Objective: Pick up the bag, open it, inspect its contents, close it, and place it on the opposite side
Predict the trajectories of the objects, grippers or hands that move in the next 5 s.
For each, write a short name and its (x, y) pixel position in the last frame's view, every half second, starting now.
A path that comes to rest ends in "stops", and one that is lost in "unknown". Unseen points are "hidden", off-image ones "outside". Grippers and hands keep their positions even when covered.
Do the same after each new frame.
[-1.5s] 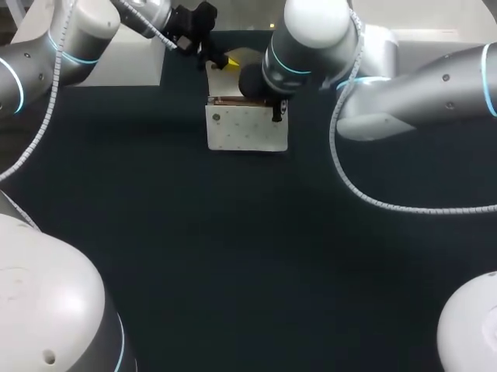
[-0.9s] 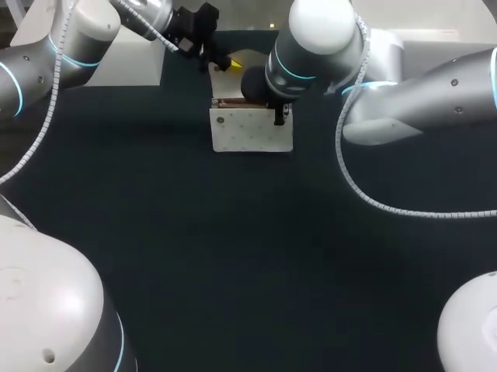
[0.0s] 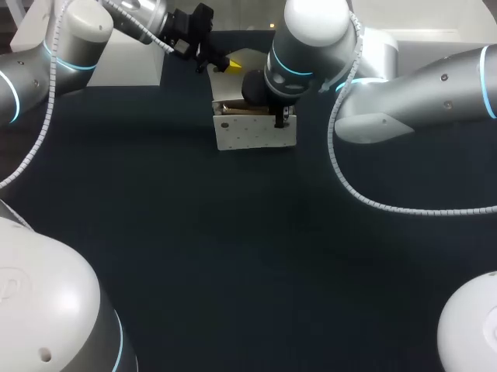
white handbag: (252, 105) (253, 106) (253, 106) (253, 107) (253, 107) (252, 107) (249, 106) (247, 106) (246, 112) (245, 118) (243, 120)
robot's left gripper: (235, 64) (236, 63) (237, 64) (237, 64) (238, 64) (237, 63) (237, 63) (237, 64) (236, 80) (236, 82) (232, 73)
robot's right gripper: (273, 106) (274, 108) (273, 109) (272, 108) (272, 108) (271, 102) (274, 85) (278, 89) (275, 108) (273, 114) (267, 123)

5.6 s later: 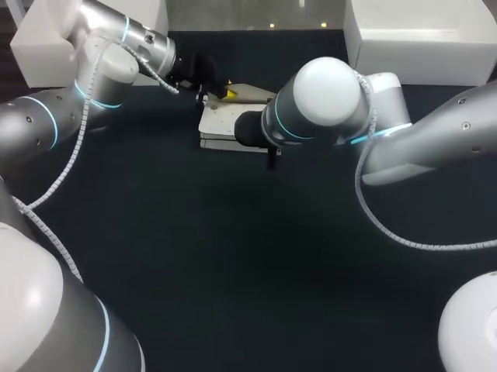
white handbag: (241, 122) (240, 125) (240, 128) (240, 130) (240, 132) (241, 133) (241, 134) stops
robot's left gripper: (232, 91) (231, 97) (231, 101) (231, 101) (232, 101) (232, 108) (232, 110) (229, 102) (227, 111) (226, 118) (226, 131)

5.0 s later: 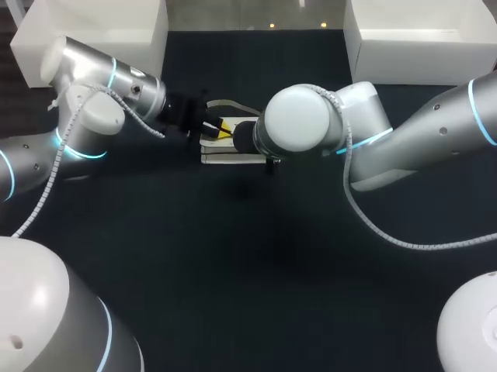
robot's left gripper: (226, 131) (227, 125) (228, 127) (223, 128) (224, 121) (233, 120) (230, 126) (234, 123) (228, 121) (219, 113) (205, 108)
robot's right gripper: (266, 142) (266, 142) (267, 142) (265, 142) (265, 141) (266, 141) (264, 141) (265, 141) (265, 141) (267, 136) (275, 115)

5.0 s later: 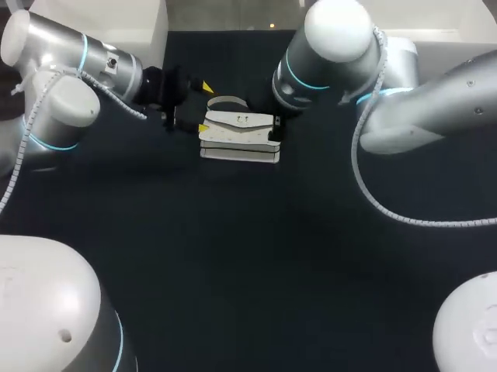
robot's left gripper: (205, 108) (197, 108) (198, 106) (202, 92) (191, 85) (190, 89) (187, 95) (188, 106) (189, 113) (191, 119) (198, 118)
robot's right gripper: (275, 115) (277, 105) (280, 104) (282, 83) (294, 83) (296, 83) (297, 92) (293, 105) (292, 116) (284, 121) (280, 125)

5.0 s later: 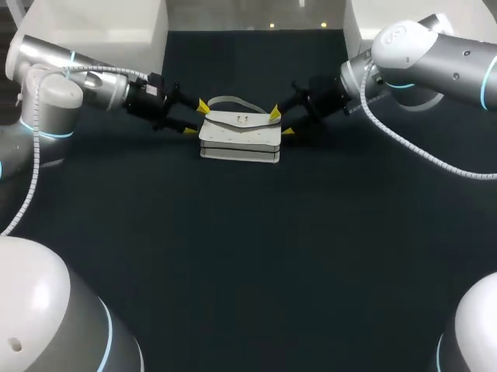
robot's left gripper: (198, 118) (203, 117) (207, 119) (207, 119) (206, 118) (205, 119) (206, 121) (203, 116) (183, 114) (168, 114) (158, 117)

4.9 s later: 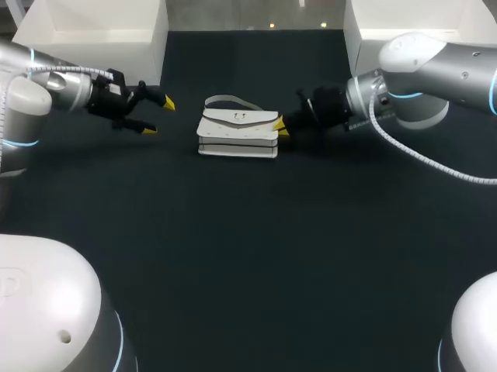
white handbag: (238, 132) (267, 128) (284, 126) (302, 125) (342, 119) (377, 115) (394, 112) (409, 108) (426, 105) stops
robot's left gripper: (160, 116) (145, 110) (141, 104) (127, 102) (109, 97) (103, 95) (101, 94) (102, 90) (107, 92) stops
robot's right gripper: (278, 130) (307, 124) (315, 122) (335, 120) (385, 113) (419, 111) (440, 104) (449, 101) (467, 97) (466, 95) (471, 93)

